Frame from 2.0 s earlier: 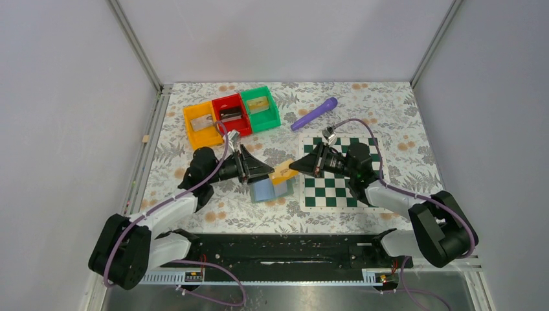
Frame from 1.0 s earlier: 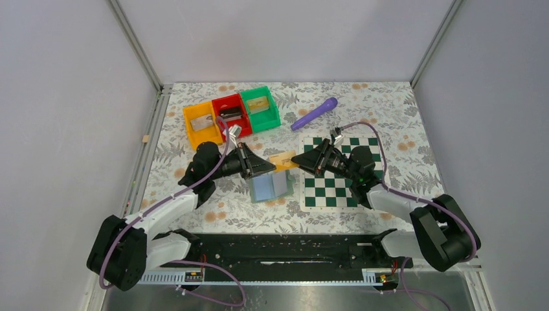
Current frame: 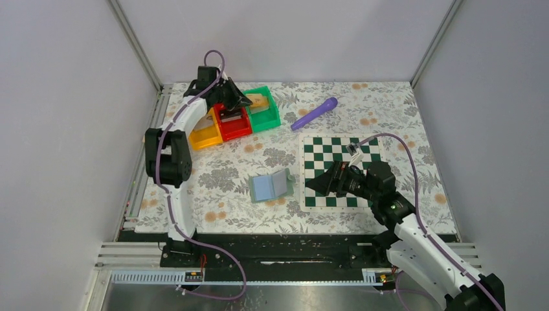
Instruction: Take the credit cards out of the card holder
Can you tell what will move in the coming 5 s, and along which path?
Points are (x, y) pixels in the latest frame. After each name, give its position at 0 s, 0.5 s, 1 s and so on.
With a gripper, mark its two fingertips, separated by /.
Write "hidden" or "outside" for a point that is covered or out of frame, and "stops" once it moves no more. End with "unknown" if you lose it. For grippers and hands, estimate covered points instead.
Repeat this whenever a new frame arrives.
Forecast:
robot's left gripper: (251, 102)/(251, 102) (253, 104)/(253, 104) (252, 102)/(253, 101) (250, 100)/(254, 96) (246, 90)/(250, 85) (245, 125)/(250, 120) (245, 178)/(251, 174) (241, 191)/(248, 187) (242, 191)/(248, 187) (245, 191)/(250, 187) (251, 193)/(254, 190)
robot's right gripper: (306, 183)/(316, 183) (304, 181)/(315, 182) (303, 179)/(315, 180) (303, 178)/(314, 179) (303, 179)/(315, 179) (302, 182)/(315, 184) (278, 181)/(289, 181) (267, 183)/(273, 183) (273, 190)/(276, 190) (274, 190)/(275, 191) (269, 190)/(278, 192)

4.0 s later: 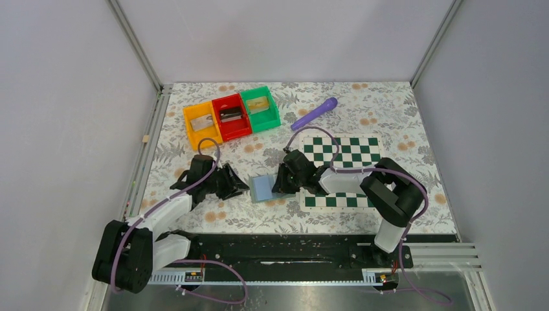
robot's left gripper: (242, 191)/(248, 187) (245, 191)/(250, 187) (251, 192)/(254, 190) (231, 179)/(235, 175) (229, 185)/(233, 181) (229, 185)/(233, 182) (231, 188)/(234, 184) (234, 196)/(239, 190) (244, 194)/(247, 191) (245, 191)/(245, 191) (224, 190)/(231, 184)
robot's right gripper: (273, 190)/(276, 191) (274, 190)/(275, 191) (268, 189)/(279, 191) (258, 187)/(278, 183) (258, 194)/(279, 188) (262, 193)/(277, 189) (264, 193)/(266, 193) (267, 192)/(269, 192) (265, 191)/(269, 191) (261, 184)/(277, 184) (254, 191)/(274, 184)

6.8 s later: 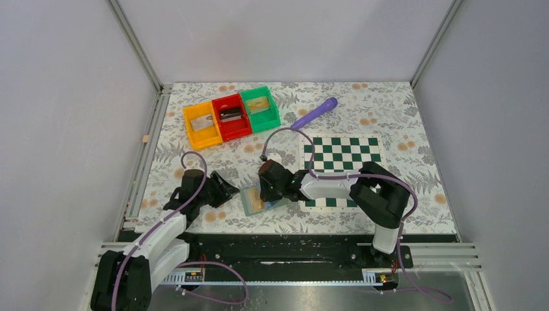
blue-green card holder: (262, 198) (263, 199) (263, 200) (270, 197) (272, 197) (274, 197) (274, 197) (273, 198) (269, 200) (266, 202) (264, 204)
robot's left gripper: (232, 195)/(238, 190) (250, 197)/(252, 196) (256, 195)/(258, 194) (262, 189)/(264, 188) (263, 191)/(264, 190) (251, 176)/(254, 174) (232, 177)/(235, 174) (234, 179)/(237, 177) (240, 189)/(242, 187) (254, 195)/(255, 194) (258, 195)/(259, 194)
robot's right gripper: (262, 196)/(266, 195) (259, 194)/(262, 194) (255, 191)/(264, 192) (257, 187)/(270, 188) (262, 194)/(278, 193) (259, 195)/(278, 191) (257, 194)/(276, 189) (262, 192)/(270, 190) (263, 195)/(268, 195) stops

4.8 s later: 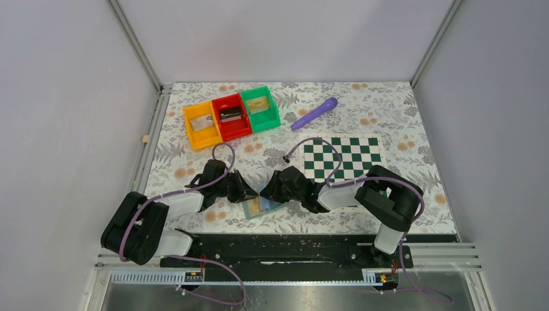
robot's left gripper: (256, 195)/(258, 194) (259, 195)/(260, 194) (260, 194)/(261, 194) (265, 194)/(266, 193) (271, 187)/(272, 186) (275, 179)/(277, 178) (270, 177)/(274, 175) (241, 172)/(245, 167) (239, 186)/(243, 182) (242, 188)/(245, 186) (245, 194)/(246, 194)
robot's right gripper: (261, 193)/(264, 194) (258, 191)/(272, 193) (263, 194)/(283, 190) (266, 189)/(287, 184) (269, 190)/(287, 185) (264, 199)/(278, 192) (254, 202)/(270, 193) (251, 204)/(269, 195) (258, 201)/(263, 199) (263, 200)/(263, 200) (264, 199)/(264, 199)

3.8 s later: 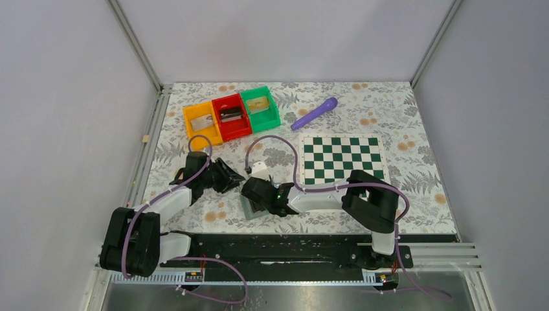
robot's left gripper: (239, 182)/(243, 178) (240, 186)/(243, 183) (245, 193)/(246, 192) (245, 197)/(246, 197) (249, 193)/(250, 192) (247, 192)/(248, 191) (248, 194)/(249, 193) (253, 191)/(254, 191) (261, 192)/(263, 191) (271, 193)/(272, 193) (273, 195)/(274, 194)
robot's right gripper: (254, 202)/(265, 197) (260, 200)/(262, 200) (264, 199)/(264, 199) (264, 198)/(264, 198) (264, 198)/(264, 198) (265, 198)/(265, 198) (264, 198)/(264, 198) (263, 199)/(265, 199) (265, 196)/(274, 195) (271, 187)/(278, 187) (270, 197)/(275, 196)

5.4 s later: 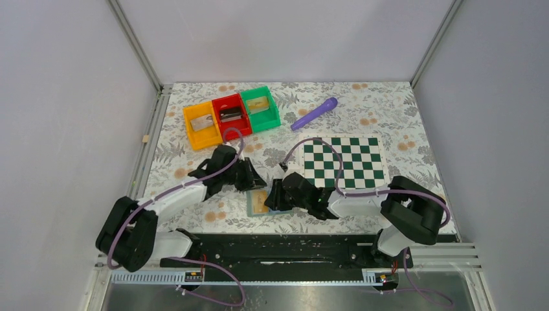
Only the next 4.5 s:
robot's left gripper: (264, 185)/(266, 184) (253, 197)/(255, 197) (254, 198)/(254, 197) (254, 198)/(255, 197) (255, 198)/(256, 197) (256, 198)/(257, 198) (251, 201)/(253, 200) (245, 203)/(246, 202) stops

